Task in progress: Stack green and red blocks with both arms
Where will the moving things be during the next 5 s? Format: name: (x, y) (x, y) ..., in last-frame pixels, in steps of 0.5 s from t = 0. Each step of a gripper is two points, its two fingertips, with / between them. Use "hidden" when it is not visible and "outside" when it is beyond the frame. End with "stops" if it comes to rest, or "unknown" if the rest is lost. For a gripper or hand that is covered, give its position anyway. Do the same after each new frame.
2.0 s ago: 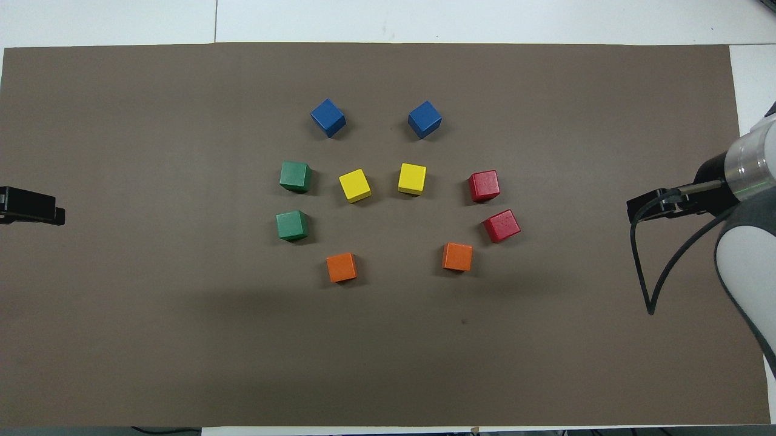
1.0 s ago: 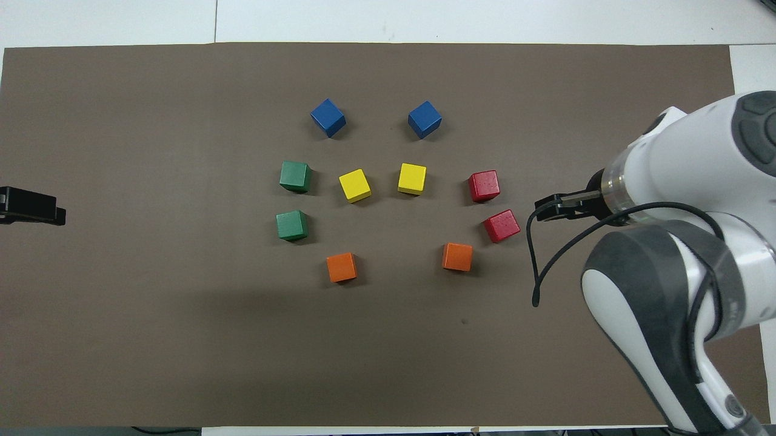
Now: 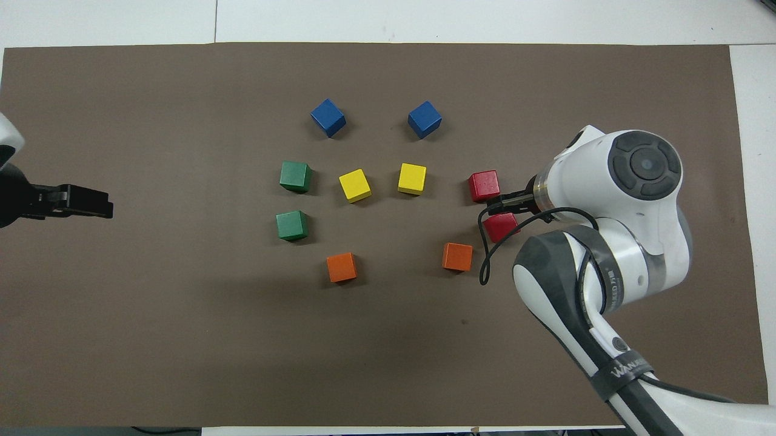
red block: (502, 226) (502, 226) (502, 226) (515, 219) (553, 198) (599, 187) (603, 184) (603, 182) hidden hidden hidden
green block: (291, 225) (291, 225) (291, 225) (291, 225) hidden hidden hidden (228, 188) (149, 194) (88, 207) (114, 226)
robot's left gripper: (133, 203)/(70, 205) (243, 216)/(188, 215) (296, 220)/(247, 222) (315, 228)/(271, 233) (316, 230)/(274, 237) (318, 231)/(279, 237) (308, 232)/(284, 235) (288, 216)/(263, 220) (173, 203)/(144, 207) (109, 231)/(81, 231) (135, 245)/(109, 243)
robot's right gripper: (538, 202)/(491, 209) (531, 208)/(488, 221) (527, 212)/(486, 226) (517, 215)/(488, 225) (561, 192)/(536, 197) (616, 179)/(591, 180) (615, 179)/(591, 179) (624, 177)/(586, 179) (636, 150)/(588, 156) (528, 158)/(481, 164) (521, 169)/(477, 171)

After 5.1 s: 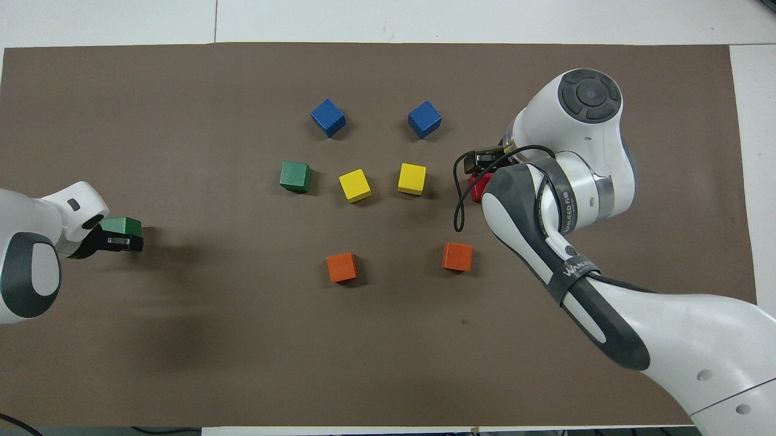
red block: (484, 185) (484, 185) (484, 185) (492, 181) (557, 164) (628, 158) (622, 165) (619, 173) stops
green block: (295, 177) (295, 177) (295, 177) (295, 177) (295, 177) (295, 177) (295, 177) (295, 177) (295, 177) (289, 176) (255, 170)
robot's left gripper: (137, 245)/(112, 243) (142, 245)/(118, 244) (146, 246)/(114, 242) (117, 222)/(72, 213) (179, 172)/(129, 164) (268, 158)/(223, 148) (308, 167)/(266, 158) (308, 168)/(267, 161) (312, 172)/(275, 168) (305, 176)/(281, 173) (233, 160)/(205, 160)
robot's right gripper: (517, 170)/(473, 173) (509, 179)/(467, 182) (497, 188)/(466, 190) (517, 180)/(492, 181) (615, 162)/(588, 163) (630, 161)/(603, 162) (626, 167)/(601, 167) (628, 176)/(602, 176) (630, 181)/(604, 181) stops

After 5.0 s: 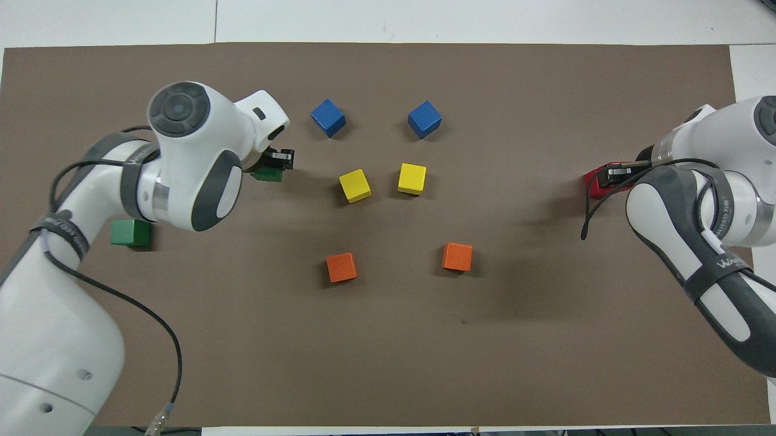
green block: (267, 167) (141, 197) (107, 223) (111, 230) stops
robot's left gripper: (243, 159)/(216, 159) (158, 192)/(129, 190) (123, 222)/(97, 220) (125, 227)/(99, 226) (124, 223)/(99, 223) (127, 226)/(101, 226) (127, 227)/(102, 227) (130, 225)/(96, 224) (126, 219)/(81, 216) (88, 200)/(38, 195) (52, 194)/outside
robot's right gripper: (627, 183)/(602, 183) (627, 182)/(602, 183) (627, 182)/(602, 182) (638, 183)/(594, 183) (642, 179)/(597, 180) (688, 170)/(634, 173) (721, 191)/(657, 196) (720, 198)/(657, 203) stops

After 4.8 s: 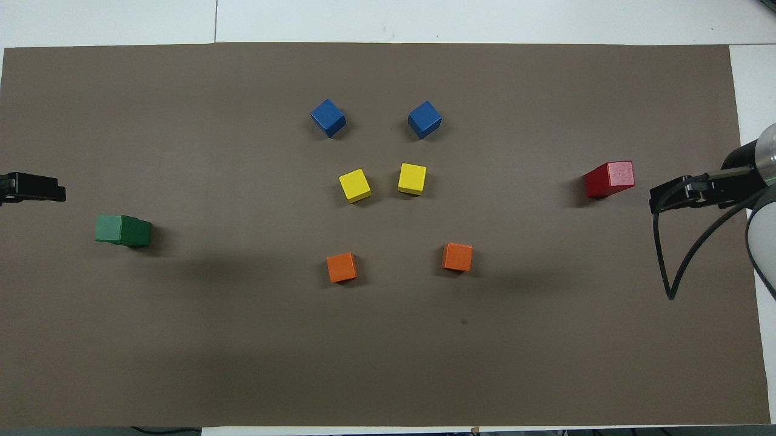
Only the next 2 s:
robot's left gripper: (56, 192)/outside (44, 206)/outside (74, 212)/(9, 215) (63, 202)/outside (57, 196)/outside

